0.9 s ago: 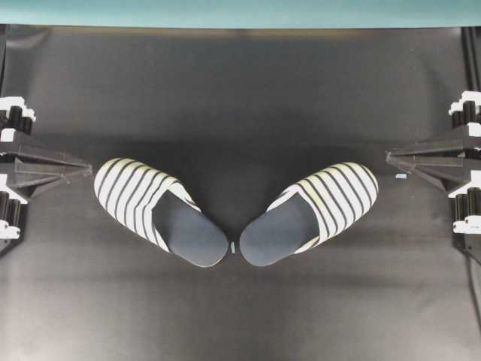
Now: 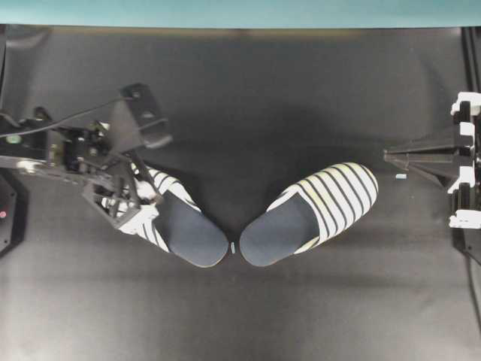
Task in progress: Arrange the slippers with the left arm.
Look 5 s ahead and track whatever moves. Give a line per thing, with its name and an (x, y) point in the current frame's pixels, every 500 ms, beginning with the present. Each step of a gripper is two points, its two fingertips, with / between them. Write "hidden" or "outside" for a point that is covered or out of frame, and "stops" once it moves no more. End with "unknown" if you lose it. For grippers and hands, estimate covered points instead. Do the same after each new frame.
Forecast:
striped slipper: (159, 211) (159, 211) (159, 211) (156, 213) (183, 197) (199, 188) (208, 187) (206, 189) stops
robot's left gripper: (152, 175)/(162, 193) (140, 173)/(166, 211) (141, 170)/(168, 205) (155, 182)/(158, 187) (192, 158)/(193, 163) (212, 143)/(212, 149) (215, 152)/(216, 157) (215, 157)/(215, 162) (212, 140)/(217, 187) (277, 147)/(259, 199) (330, 170)/(301, 209)
robot's right gripper: (390, 160)/(389, 153) (390, 161)/(390, 155) (390, 163)/(390, 156) (395, 163)/(394, 156) (400, 164)/(400, 157) stops

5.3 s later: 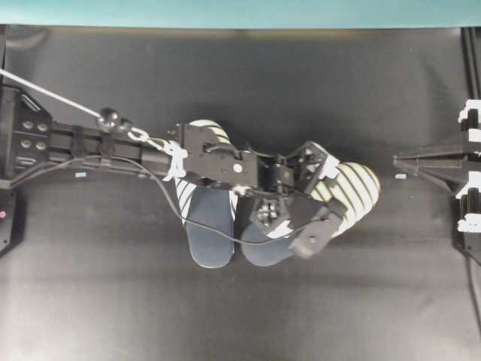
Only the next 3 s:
striped slipper: (313, 214) (308, 216) (303, 189) (290, 178) (278, 167) (272, 168) (274, 172)
robot's left gripper: (340, 178)/(312, 214) (331, 187)/(329, 192) (309, 141)/(309, 147) (286, 134)/(287, 139) (279, 130)/(280, 135) (274, 133)/(275, 137) (275, 123)/(280, 151)

